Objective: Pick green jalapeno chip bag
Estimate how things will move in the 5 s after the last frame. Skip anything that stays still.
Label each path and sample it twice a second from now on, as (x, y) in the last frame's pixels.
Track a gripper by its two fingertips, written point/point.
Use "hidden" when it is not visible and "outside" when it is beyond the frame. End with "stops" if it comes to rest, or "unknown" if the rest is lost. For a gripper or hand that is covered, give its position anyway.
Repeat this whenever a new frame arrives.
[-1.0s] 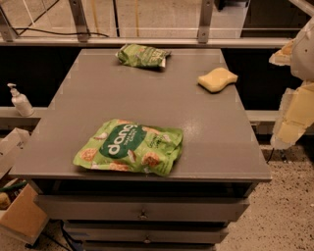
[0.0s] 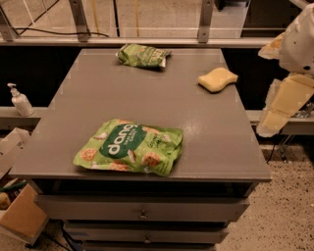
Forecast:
robot gripper with yellow fingers: (263, 134)/(260, 53) (230, 115)/(233, 45) (196, 97)/(205, 33) (188, 94)/(199, 30) (180, 92)/(194, 28) (173, 89)/(187, 26) (165, 87)/(180, 27) (159, 82)/(175, 32) (153, 77)/(170, 36) (146, 74)/(166, 40) (139, 72)/(161, 43)

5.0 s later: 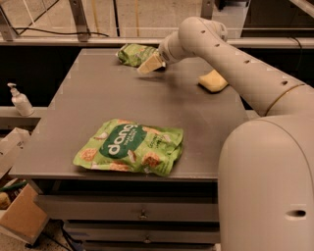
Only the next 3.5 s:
small green jalapeno chip bag: (143, 56) (143, 56) (140, 56) (137, 57) (136, 56) (138, 54) (131, 45) (120, 33)
robot gripper with yellow fingers: (139, 72)/(161, 43) (137, 73)/(159, 46) (136, 72)/(157, 48) (136, 71)/(156, 49) (139, 67)/(154, 50) (144, 62)/(153, 51) (140, 47)/(147, 39) (132, 28)/(139, 21)

